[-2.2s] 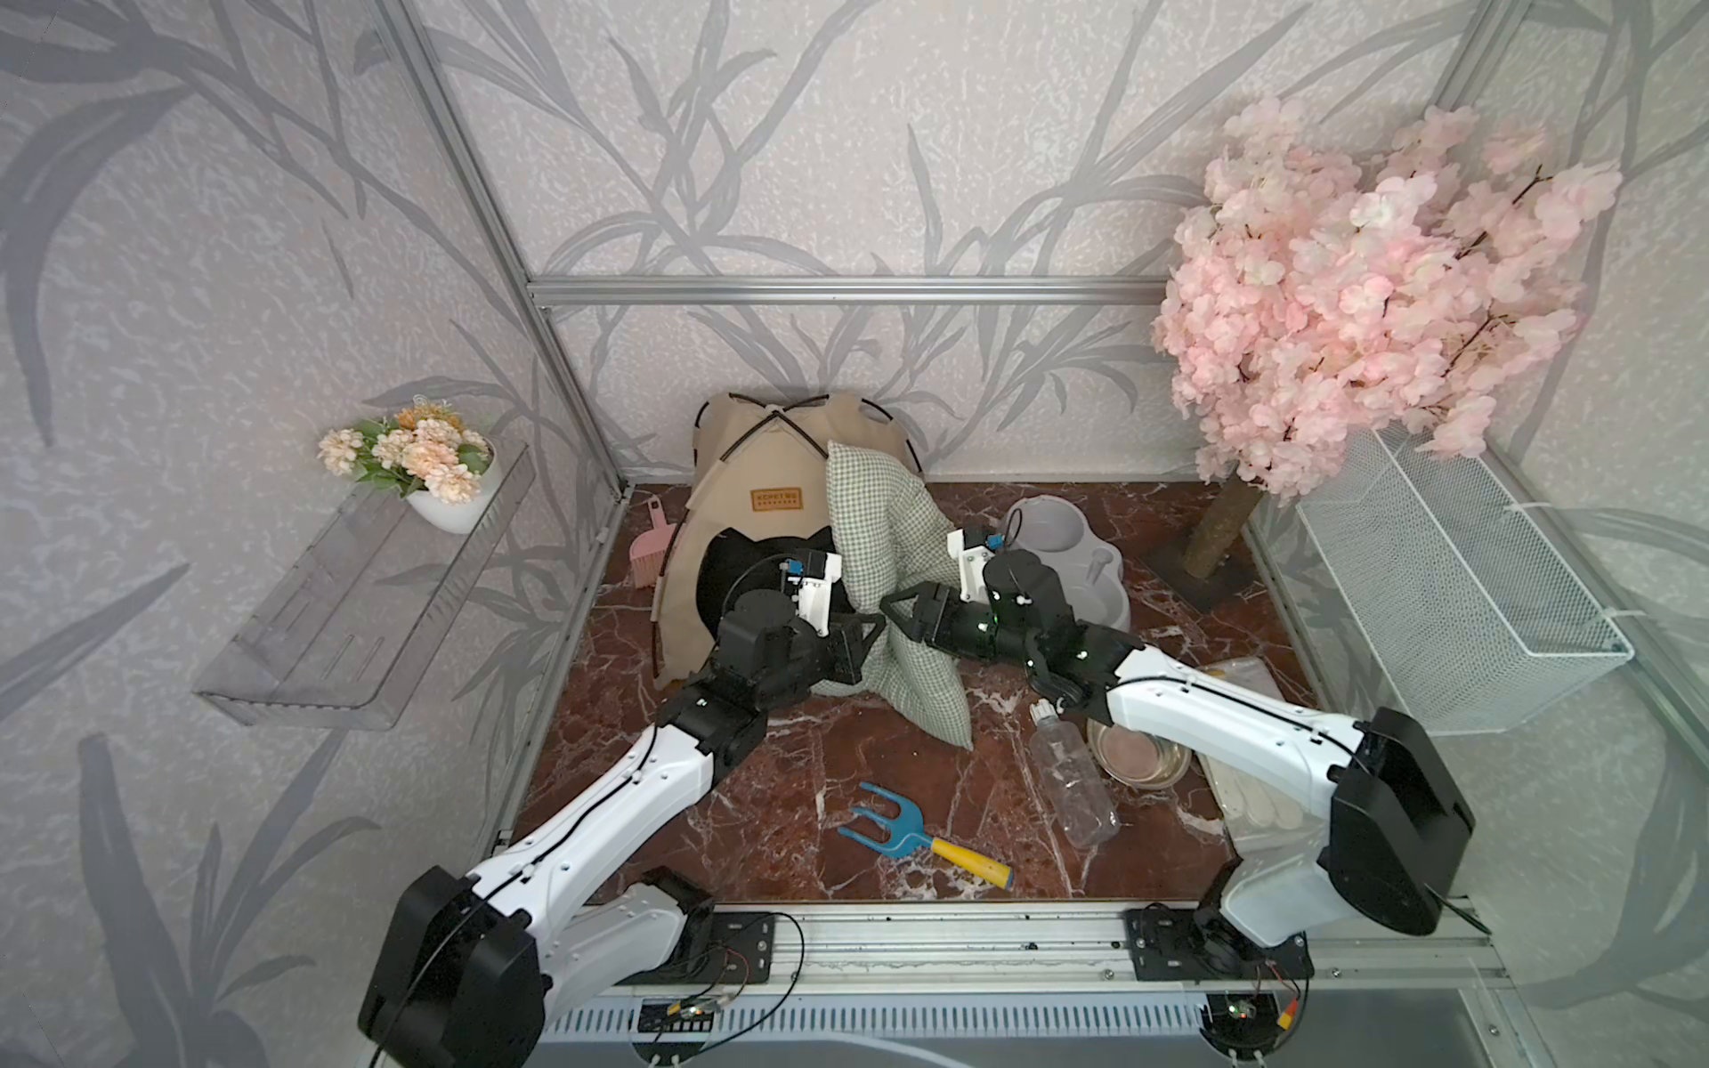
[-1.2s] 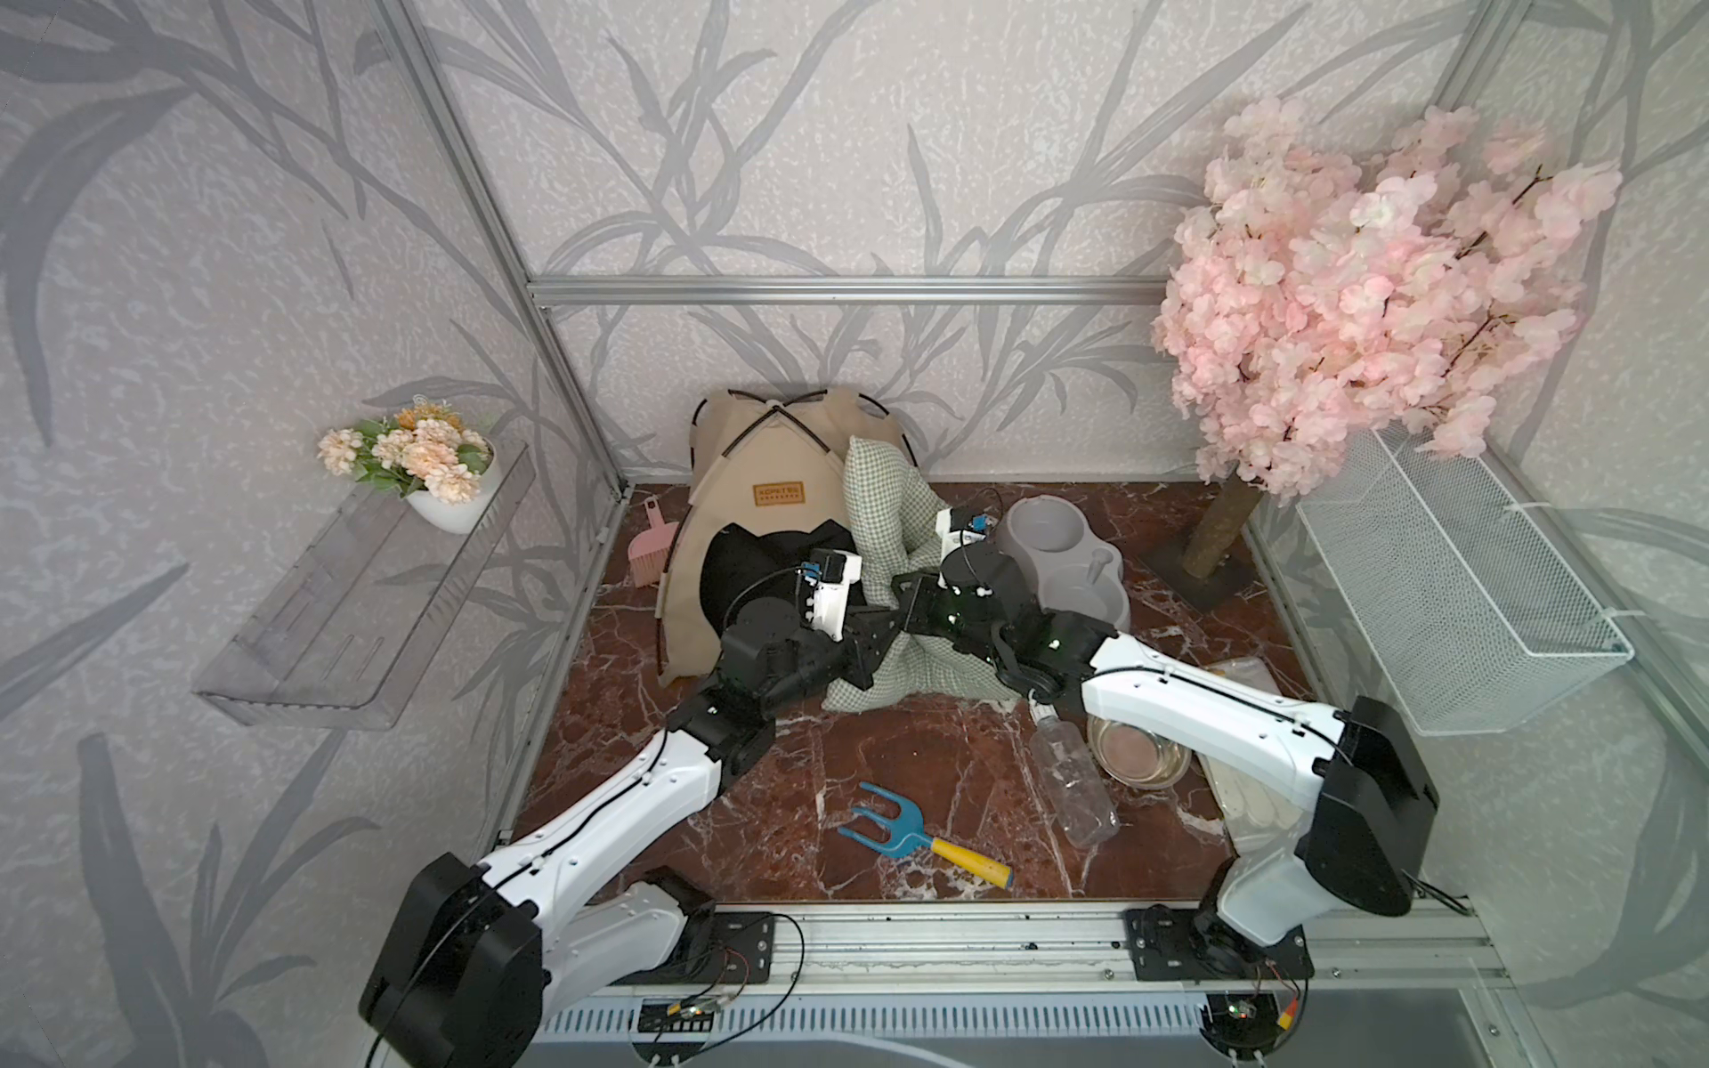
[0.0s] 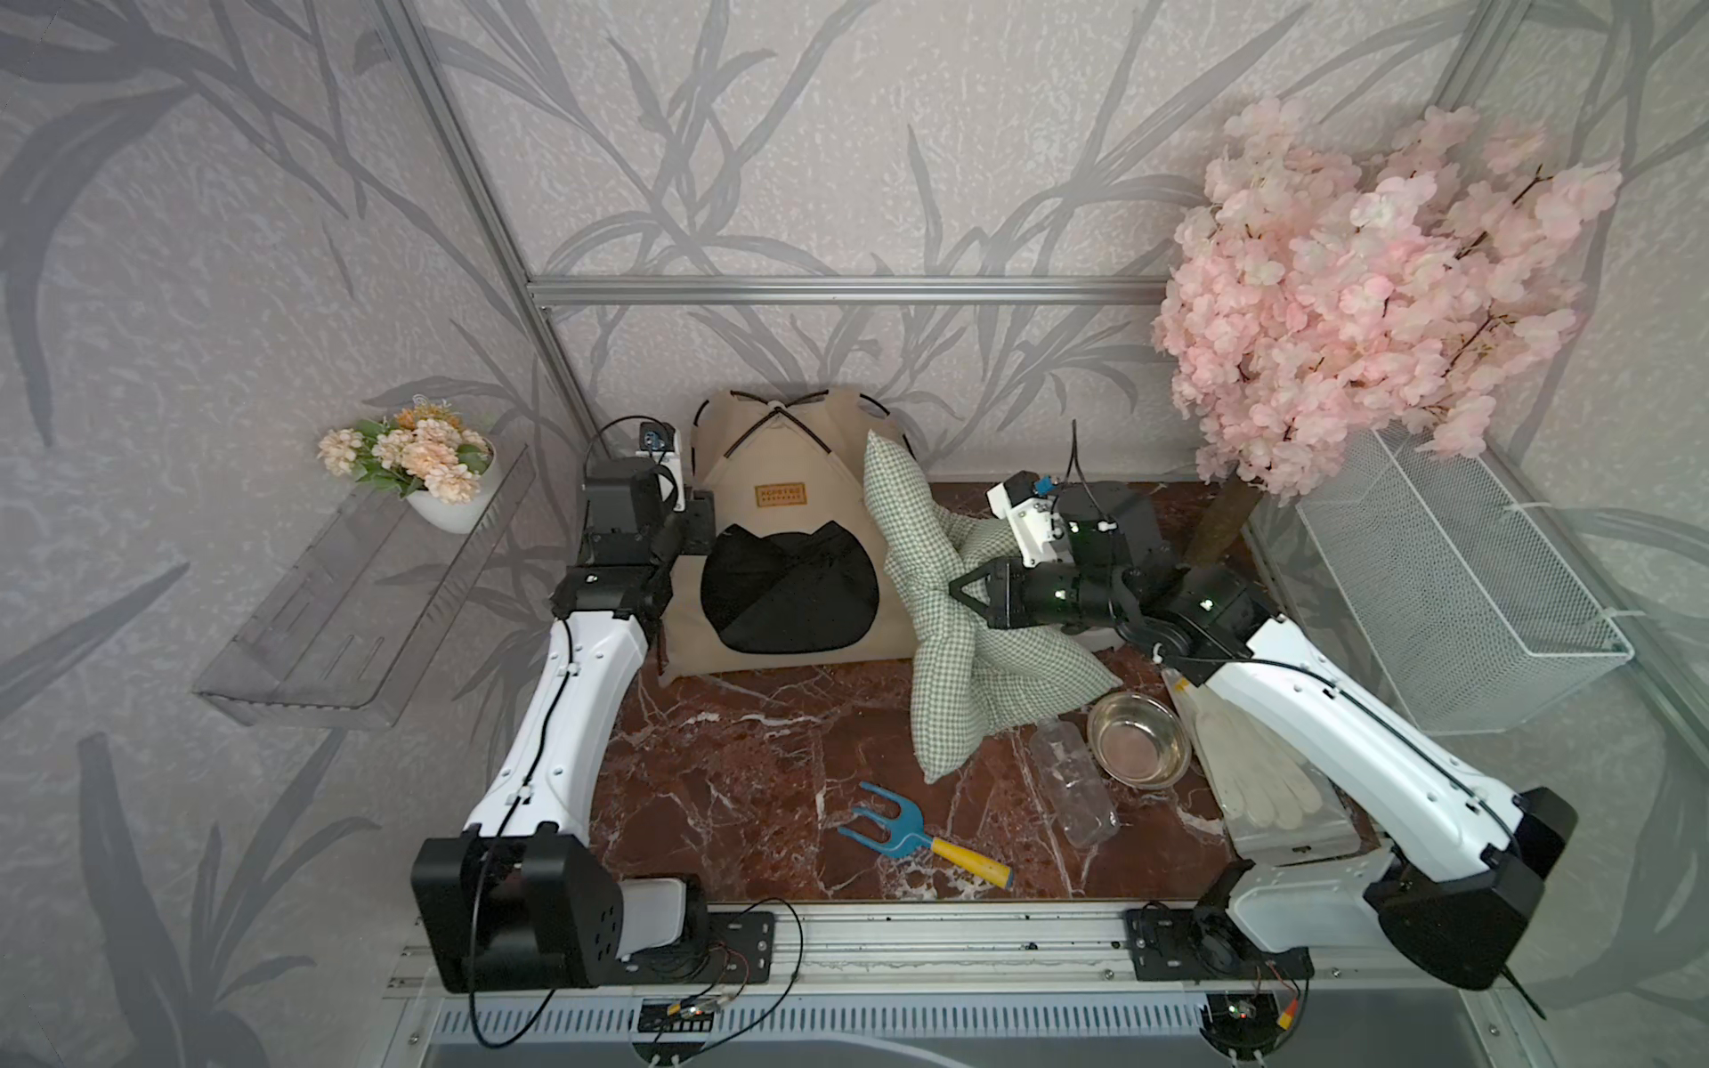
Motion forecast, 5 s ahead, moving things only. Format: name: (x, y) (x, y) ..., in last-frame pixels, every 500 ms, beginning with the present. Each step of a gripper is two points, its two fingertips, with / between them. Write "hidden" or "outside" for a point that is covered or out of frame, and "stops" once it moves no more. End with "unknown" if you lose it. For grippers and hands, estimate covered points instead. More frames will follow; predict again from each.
beige pet tent: (788, 531) (793, 531) (811, 538) (814, 549) (834, 570) (818, 573) (809, 574) stops
green checkered cushion: (972, 617) (956, 633) (951, 651) (940, 690) (893, 668) (892, 647) (891, 640) (898, 640) (905, 637) (907, 630) (892, 628)
robot's left gripper: (664, 495)/(710, 497) (709, 484)/(729, 489) (734, 485)/(737, 486) (747, 479)/(751, 480) (786, 509)/(789, 510) (804, 524)/(807, 525) (813, 530)/(815, 531) (826, 551)/(828, 551) (790, 554)/(792, 554) stops
robot's right gripper: (951, 589)/(954, 589) (936, 605)/(939, 605) (935, 620)/(938, 621) (901, 647)/(904, 649) (861, 613)/(864, 614) (840, 566)/(844, 567) (852, 588)/(856, 588) (826, 551)/(843, 553) (836, 562)/(890, 557) (950, 569)/(1008, 564) (961, 615)/(998, 612)

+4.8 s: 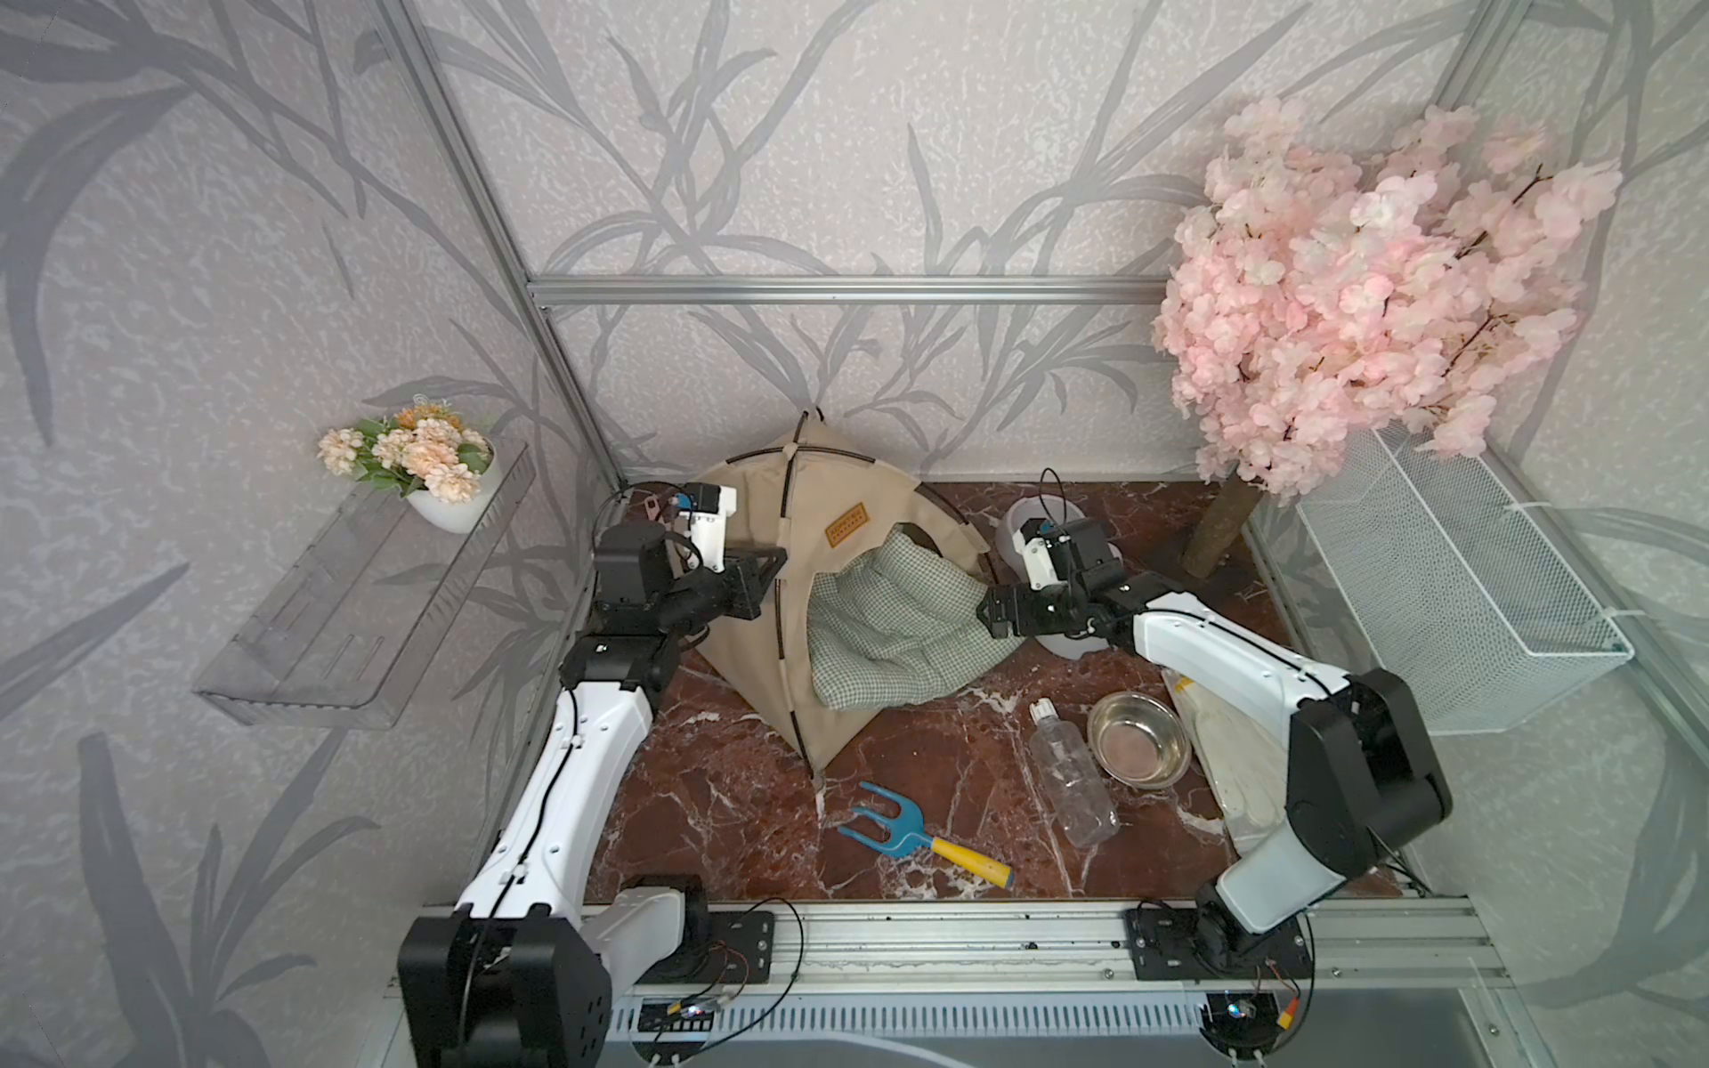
green checkered cushion: (903, 625) (876, 633) (892, 635) (889, 635) (887, 635) (867, 655) (860, 664) (867, 653) (876, 638) stops
robot's left gripper: (778, 554)/(780, 555) (786, 556)/(788, 557) (794, 563)/(796, 563) (788, 563)/(790, 563) (788, 563)/(790, 563) (791, 570)/(793, 571) (792, 567)/(794, 567) (805, 569)/(807, 570) (822, 580)/(824, 580) (800, 580)/(801, 580) (790, 582)/(793, 582)
robot's right gripper: (978, 614)/(1031, 610) (929, 615)/(933, 614) (837, 686)/(871, 675) (947, 616)/(1000, 606) (946, 624)/(966, 625) (813, 695)/(834, 681) (797, 704)/(830, 679) (848, 661)/(853, 655) (842, 596)/(846, 591) (869, 618)/(906, 595) (928, 584)/(975, 564)

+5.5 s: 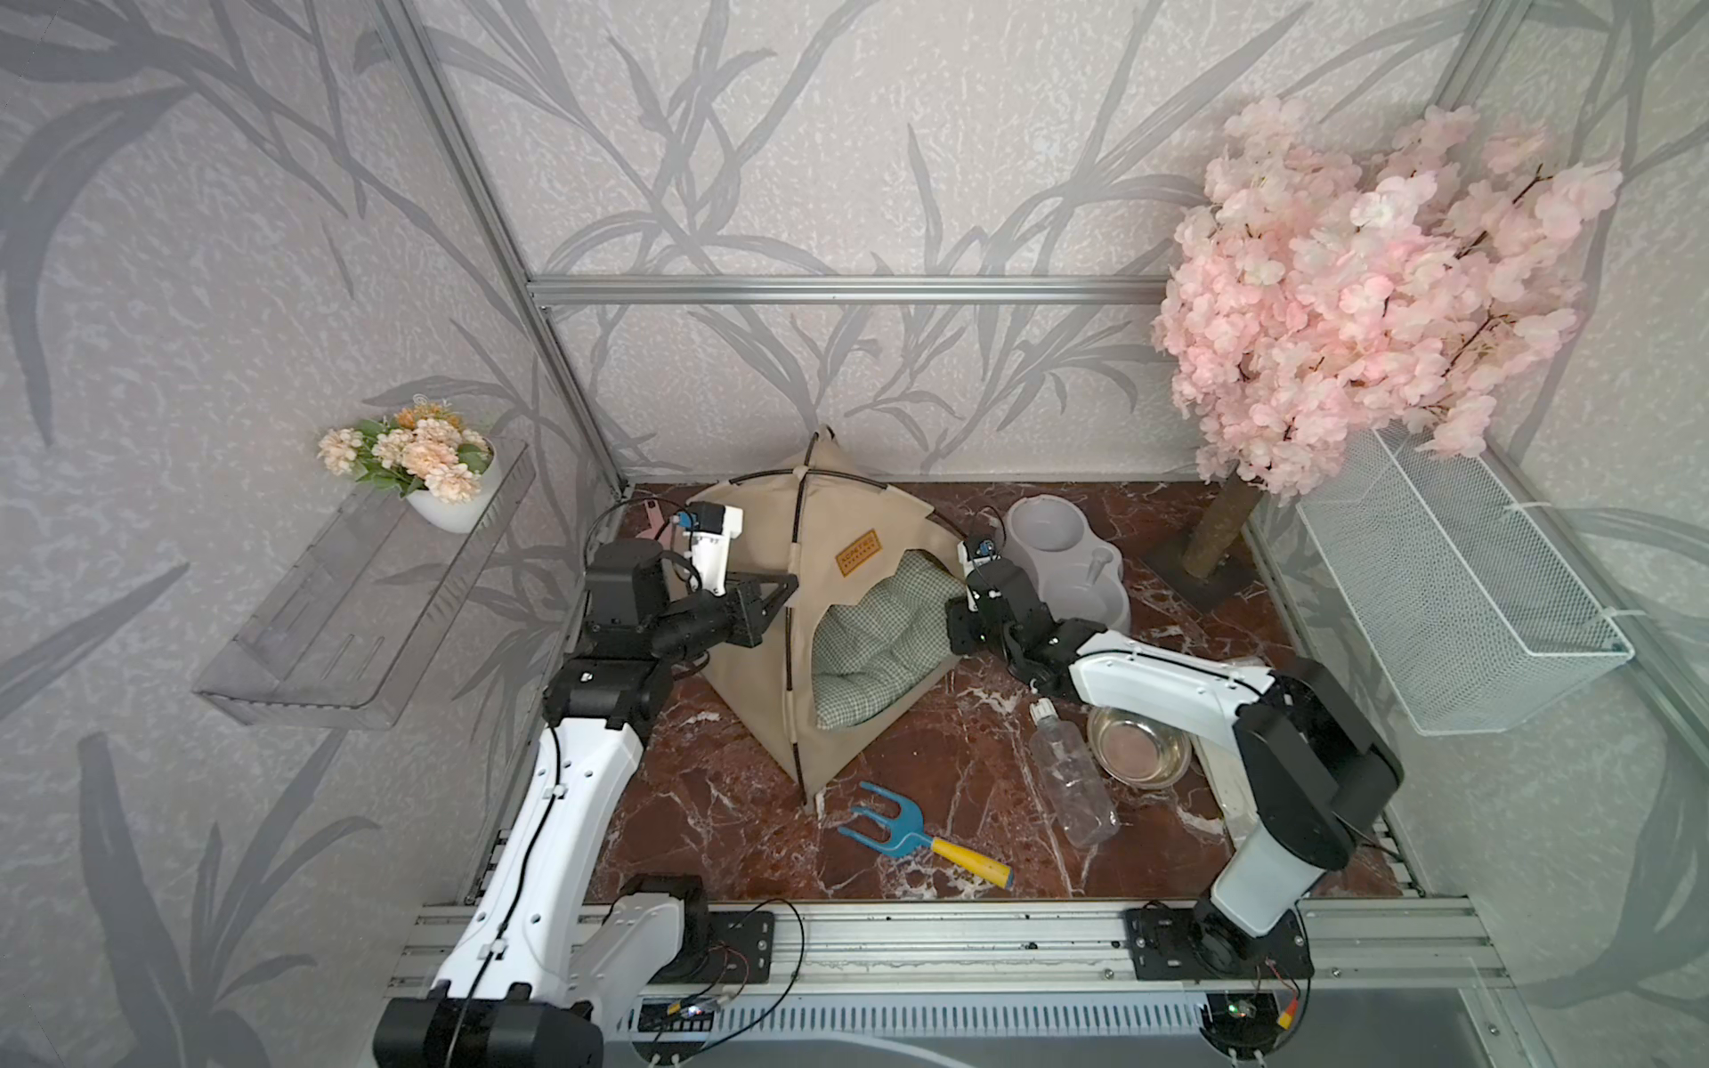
beige pet tent: (815, 606) (816, 606) (817, 606) (817, 606) (817, 606) (817, 608) (817, 609) (831, 602) (844, 593) stops
green checkered cushion: (884, 641) (881, 639) (879, 638) (880, 637) (886, 631) (885, 637) (884, 643) (890, 647) (868, 641) (865, 638) (852, 622)
robot's left gripper: (792, 581)/(794, 582) (801, 582)/(802, 582) (796, 580)/(797, 580) (796, 579)/(798, 579) (802, 579)/(804, 579) (804, 577)/(806, 577) (801, 583)/(804, 583) (806, 565)/(808, 566) (760, 555)/(765, 557) (766, 553)/(768, 554) (766, 517)/(768, 518)
robot's right gripper: (944, 608)/(967, 604) (898, 569)/(900, 568) (922, 583)/(964, 569) (875, 639)/(919, 616) (813, 657)/(846, 648) (783, 684)/(789, 681) (861, 648)/(886, 635) (956, 627)/(982, 599) (988, 612)/(1029, 581) (948, 601)/(971, 574) (954, 594)/(956, 591)

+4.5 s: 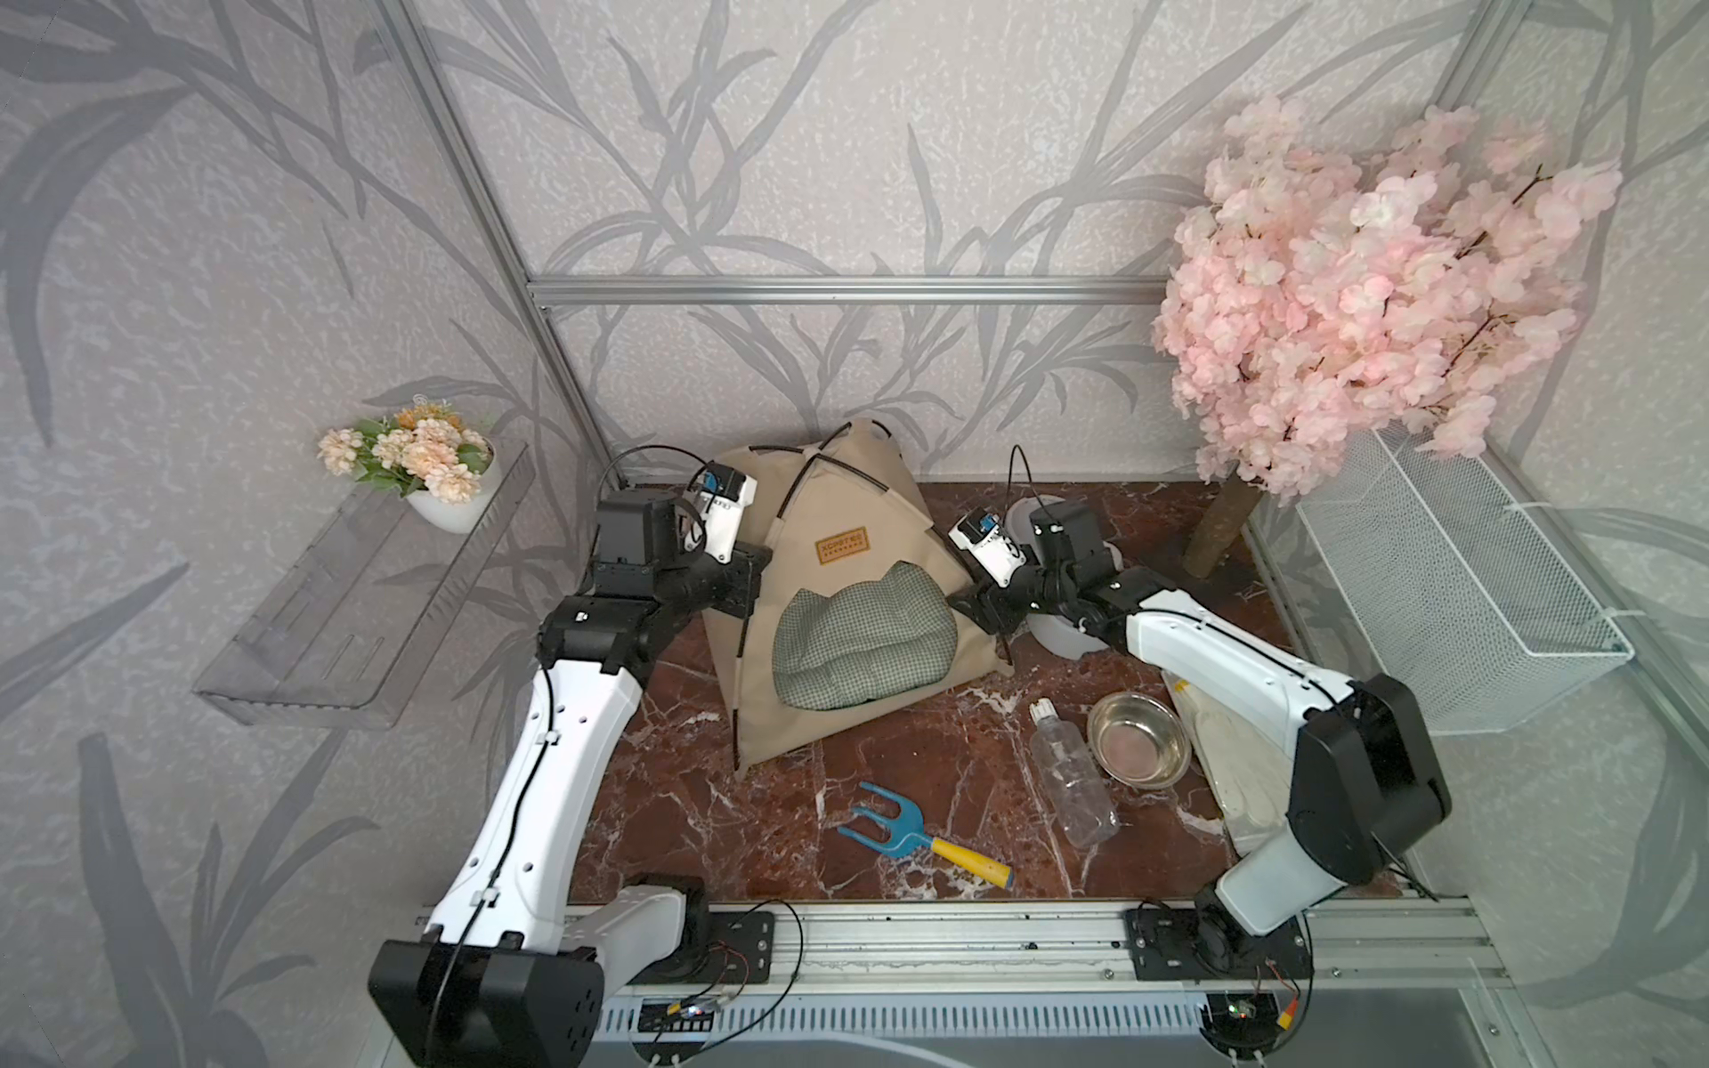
beige pet tent: (844, 590) (841, 579) (777, 575) (758, 569) stops
green checkered cushion: (865, 638) (852, 622) (767, 635) (737, 630) stops
blue hand rake with yellow handle: (921, 838) (921, 838) (921, 838) (921, 838) (921, 838) (921, 838) (921, 839) (912, 839) (880, 818) (854, 801) (854, 801)
robot's left gripper: (766, 553)/(768, 554) (766, 517)/(768, 518) (677, 507)/(683, 508) (618, 519)/(660, 515) (624, 494)/(676, 491) (795, 552)/(839, 562) (782, 548)/(829, 555) (778, 547)/(825, 553) (774, 546)/(822, 552) (763, 541)/(811, 546) (846, 541)/(892, 555)
robot's right gripper: (948, 601)/(971, 574) (954, 594)/(956, 591) (863, 621)/(866, 618) (831, 625)/(834, 622) (842, 643)/(873, 618) (935, 788)/(974, 758) (955, 894)/(981, 855) (966, 877)/(978, 858) (886, 846)/(905, 818) (942, 757)/(984, 735) (1033, 553)/(1078, 584)

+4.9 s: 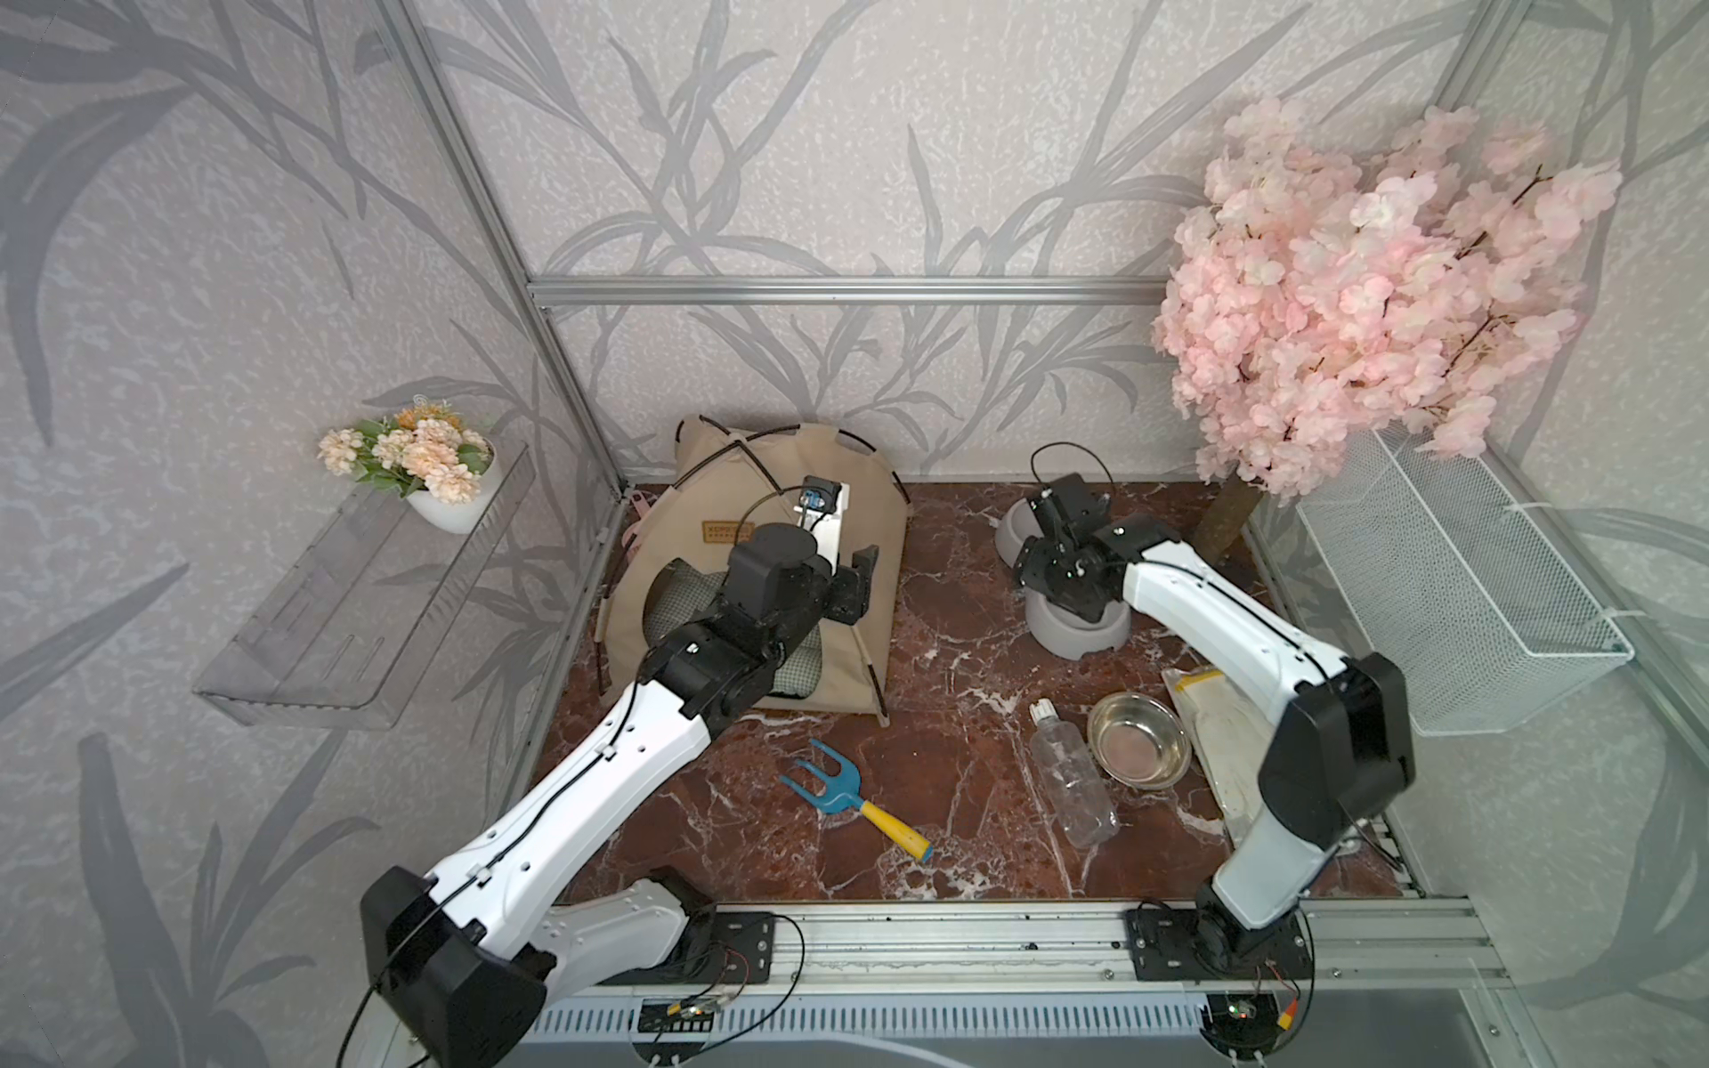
grey double pet feeder: (1063, 574) (1063, 574) (1063, 574) (1053, 577) (1037, 598) (1042, 630) stops
steel bowl: (1138, 740) (1138, 740) (1138, 740) (1138, 740) (1138, 740) (1138, 740) (1138, 740) (1138, 740) (1135, 729) (1146, 675) (1060, 627)
robot's left gripper: (826, 537)/(873, 550) (878, 569)/(922, 587) (881, 574)/(924, 591) (881, 573)/(924, 591) (878, 573)/(921, 591) (890, 583)/(932, 600) (933, 614)/(974, 636) (976, 647)/(1016, 674) (981, 648)/(1021, 674) (976, 643)/(1017, 669) (963, 632)/(1006, 658)
robot's right gripper: (1022, 575)/(1073, 600) (1043, 543)/(1076, 580) (1040, 547)/(1068, 580) (1030, 553)/(1056, 577) (1014, 589)/(1044, 597) (1026, 627)/(1069, 628) (1133, 710)/(1188, 731) (1171, 758)/(1203, 789) (1168, 756)/(1179, 769) (1186, 696)/(1190, 700) (1089, 641)/(1093, 643)

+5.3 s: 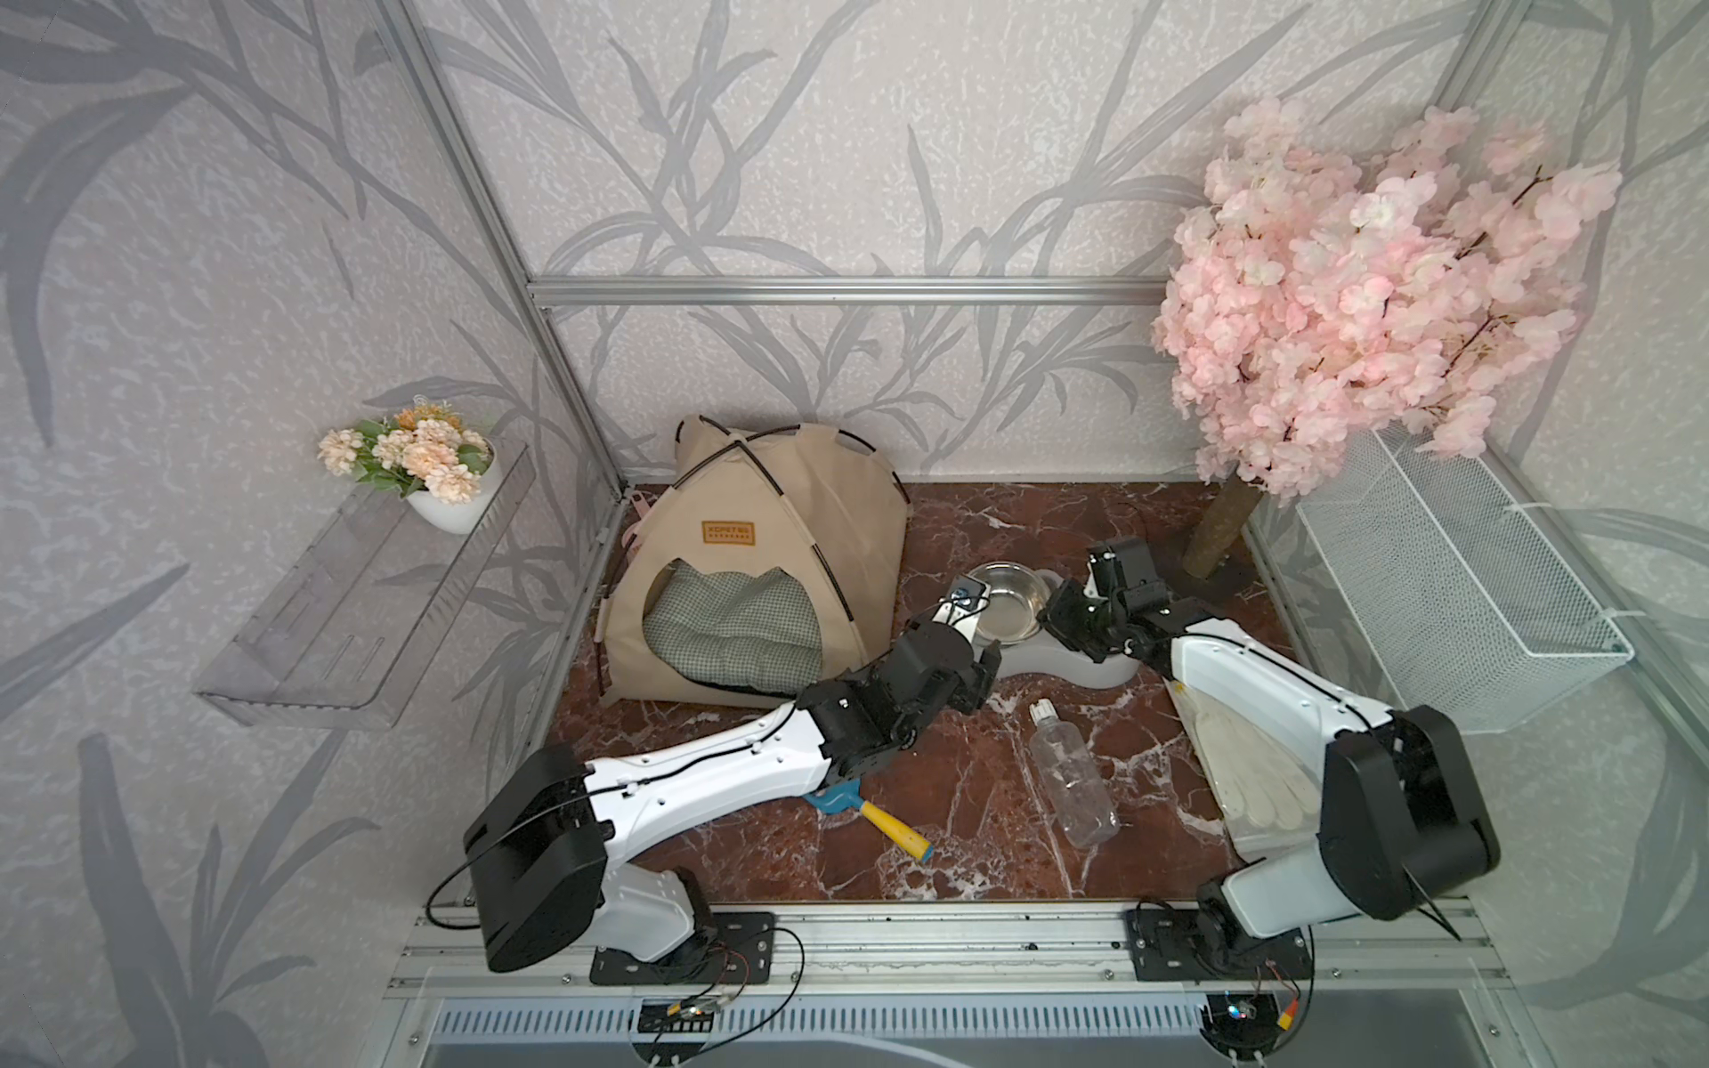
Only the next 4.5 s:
clear plastic bottle: (1071, 774) (1071, 774) (1071, 774) (1071, 774) (1055, 755) (1013, 701) (1000, 690) (976, 663) (972, 604) (975, 545)
robot's left gripper: (947, 620)/(994, 643) (942, 619)/(990, 642) (928, 612)/(982, 634) (903, 598)/(963, 615) (871, 594)/(931, 608) (906, 582)/(958, 596) (937, 648)/(968, 650) (939, 626)/(955, 626) (882, 526)/(895, 524) (914, 533)/(923, 531)
robot's right gripper: (1040, 616)/(1043, 618) (1026, 613)/(1030, 617) (1030, 627)/(1057, 645) (1044, 763)/(1106, 763) (1041, 774)/(1079, 767) (991, 719)/(1018, 689) (975, 709)/(999, 673) (967, 701)/(1003, 656) (1030, 590)/(1068, 598) (1032, 528)/(1032, 566)

